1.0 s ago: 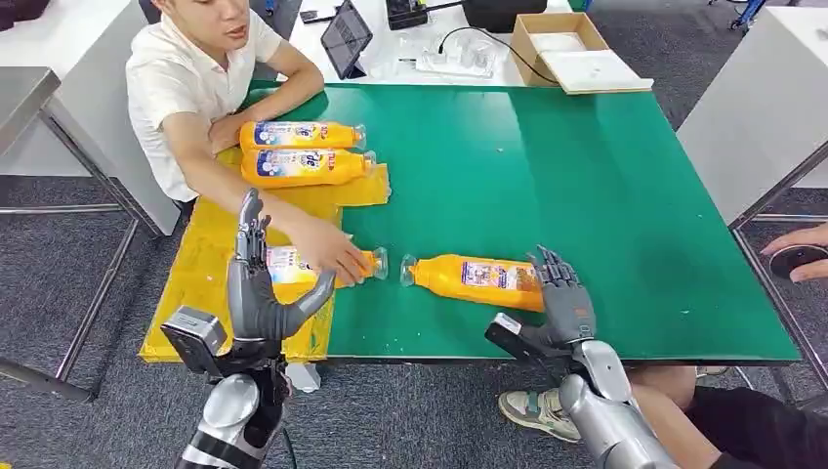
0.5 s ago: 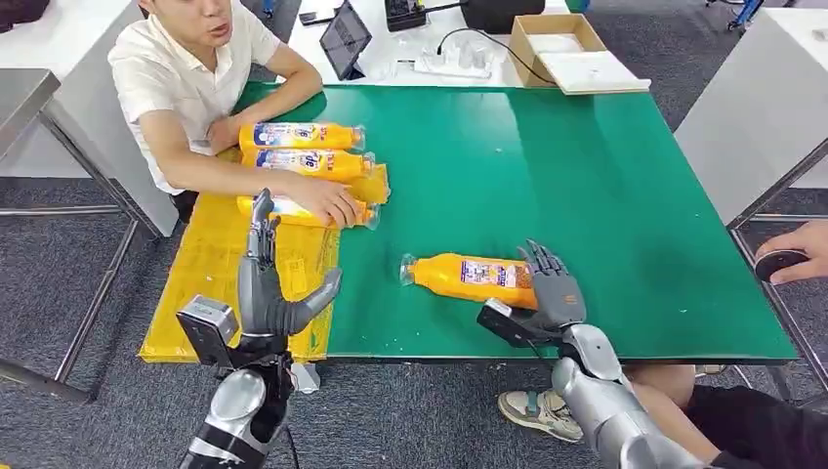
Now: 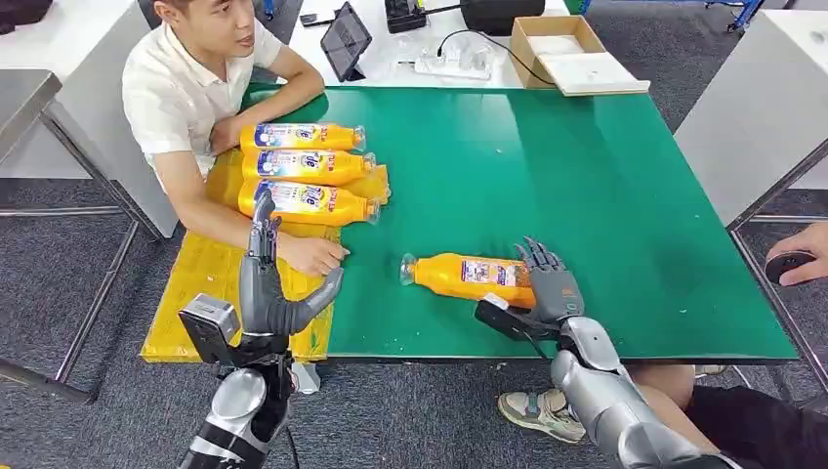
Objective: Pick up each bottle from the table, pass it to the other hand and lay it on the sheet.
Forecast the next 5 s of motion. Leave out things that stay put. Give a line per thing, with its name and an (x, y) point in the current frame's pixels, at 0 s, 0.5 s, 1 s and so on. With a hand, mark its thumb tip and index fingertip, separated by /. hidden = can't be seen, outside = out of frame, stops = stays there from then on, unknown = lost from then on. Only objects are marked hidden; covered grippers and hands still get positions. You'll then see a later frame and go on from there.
orange detergent bottle: (476, 280) (477, 270) (463, 253) (429, 243) (376, 260) (325, 286) (317, 288) (310, 279) (308, 242) (307, 254) (286, 269)
left robot hand: (339, 269)/(268, 192) (341, 270)/(271, 193) (325, 267)/(248, 192) (317, 267)/(239, 193) (341, 289)/(284, 208) (369, 317)/(342, 227) (366, 316)/(338, 228) (357, 303)/(331, 246) (338, 267)/(287, 212) (314, 275)/(314, 223) (295, 284)/(298, 240)
right robot hand: (510, 303)/(517, 244) (507, 294)/(515, 250) (486, 294)/(499, 249) (449, 297)/(470, 242) (403, 313)/(423, 252) (364, 339)/(374, 272) (353, 346)/(364, 276) (336, 363)/(361, 266) (349, 360)/(340, 285) (349, 359)/(347, 280) (382, 352)/(385, 283)
human hand (man in white shirt) on the left: (336, 244)/(348, 254) (335, 244)/(346, 255) (334, 244)/(345, 256) (335, 243)/(346, 255) (335, 242)/(347, 254) (334, 241)/(347, 254) (329, 238)/(343, 251) (248, 233)/(246, 251) (203, 207)/(212, 224) stops
human hand (man in white shirt) on the right: (216, 131)/(212, 153) (217, 132)/(213, 154) (217, 131)/(213, 153) (217, 129)/(213, 151) (217, 128)/(212, 150) (216, 127)/(211, 149) (213, 127)/(211, 149) (211, 127)/(210, 149) (212, 128)/(211, 149) (204, 131)/(206, 152) (203, 111)/(207, 132)

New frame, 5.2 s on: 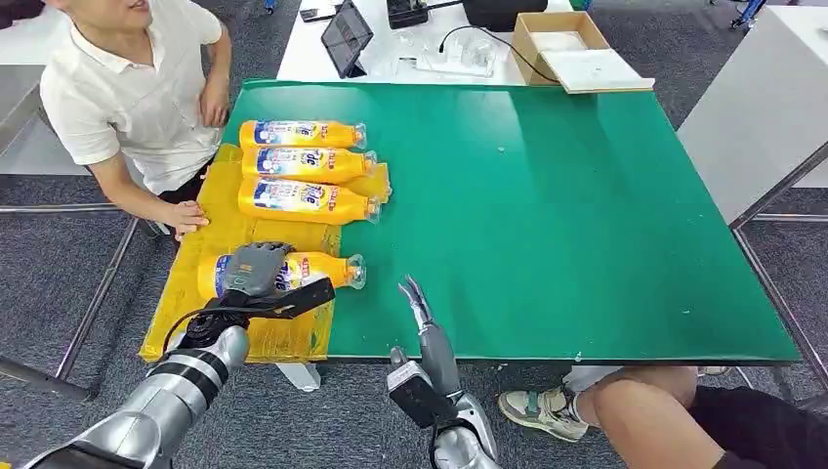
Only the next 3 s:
orange detergent bottle: (278, 275) (281, 272) (301, 275) (304, 279) stops
left robot hand: (287, 288)/(291, 246) (290, 285)/(299, 244) (321, 293)/(333, 246) (332, 294)/(310, 220) (334, 291)/(278, 195) (301, 270)/(216, 179) (281, 262)/(185, 175)
right robot hand: (395, 350)/(400, 284) (397, 349)/(402, 284) (401, 351)/(406, 289) (406, 355)/(413, 291) (410, 358)/(418, 291) (411, 356)/(418, 282) (417, 355)/(422, 277)
human hand (man in white shirt) on the left: (199, 207)/(208, 222) (194, 233)/(190, 251) outside outside outside outside outside
human hand (man in white shirt) on the right: (203, 104)/(207, 124) (221, 110)/(225, 128) outside outside (274, 52)/(283, 55) (320, 65)/(337, 52) (329, 70)/(345, 53)

